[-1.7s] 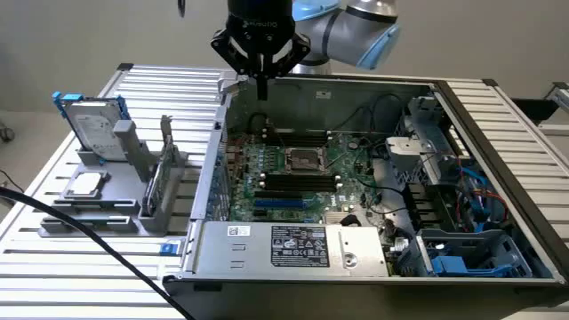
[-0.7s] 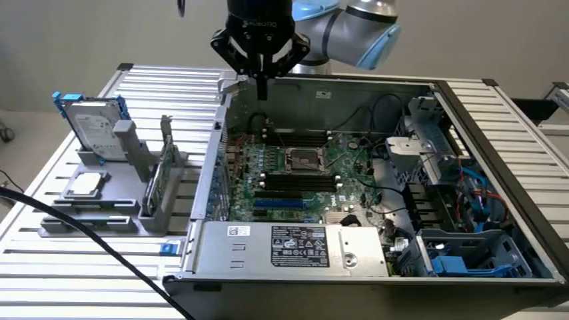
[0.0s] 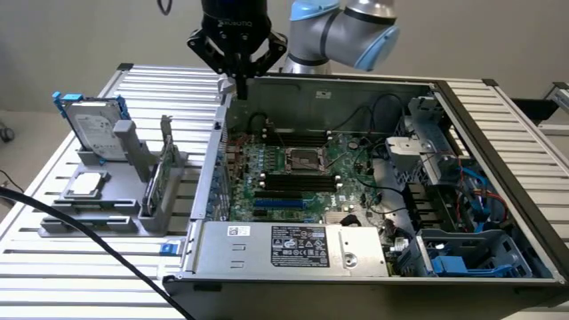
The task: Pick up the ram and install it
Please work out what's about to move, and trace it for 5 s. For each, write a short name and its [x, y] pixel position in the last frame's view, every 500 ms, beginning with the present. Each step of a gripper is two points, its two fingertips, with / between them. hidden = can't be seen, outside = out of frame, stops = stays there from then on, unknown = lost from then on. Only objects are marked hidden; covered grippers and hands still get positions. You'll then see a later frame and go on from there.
gripper: [244, 95]/[243, 95] [228, 95]/[228, 95] [214, 97]/[213, 97] [198, 100]/[198, 99] [184, 102]/[183, 102] [169, 105]/[169, 105] [155, 107]/[155, 107] [142, 110]/[141, 110] [129, 112]/[129, 112] [117, 114]/[116, 114] [105, 117]/[104, 117]

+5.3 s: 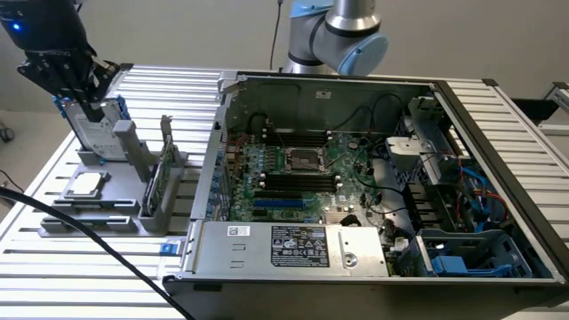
gripper: [98, 118]/[97, 118] [92, 120]/[91, 120] [87, 125]/[87, 125] [82, 131]/[82, 131] [78, 137]/[77, 137] [73, 144]/[72, 144] [67, 153]/[67, 153] [62, 162]/[62, 162] [62, 166]/[61, 166] stops

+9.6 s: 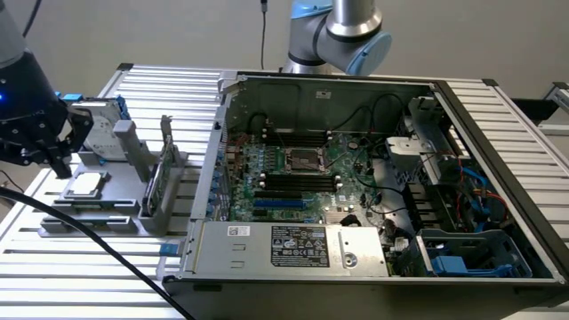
gripper: [66, 173]/[65, 174] [66, 175]/[66, 175] [67, 176]/[67, 176] [69, 179]/[68, 179] [71, 181]/[70, 181] [72, 184]/[72, 184] [75, 186]/[74, 186] [77, 188]/[76, 189] [79, 190]/[78, 191] [81, 193]/[81, 193] [83, 195]/[82, 195]

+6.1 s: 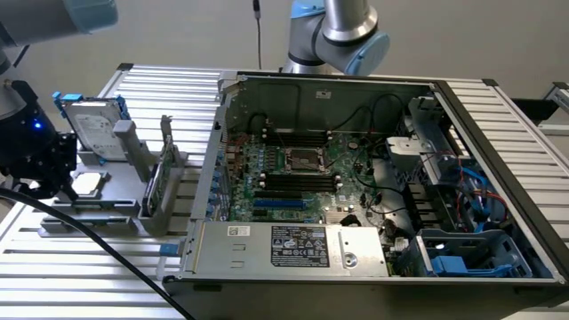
gripper: [70, 200]/[69, 200] [70, 202]/[70, 202] [71, 202]/[71, 203] [73, 204]/[72, 204] [74, 205]/[74, 205] [78, 202]/[74, 211] [81, 205]/[75, 215] [83, 209]/[78, 220] [84, 214]/[79, 225] stops

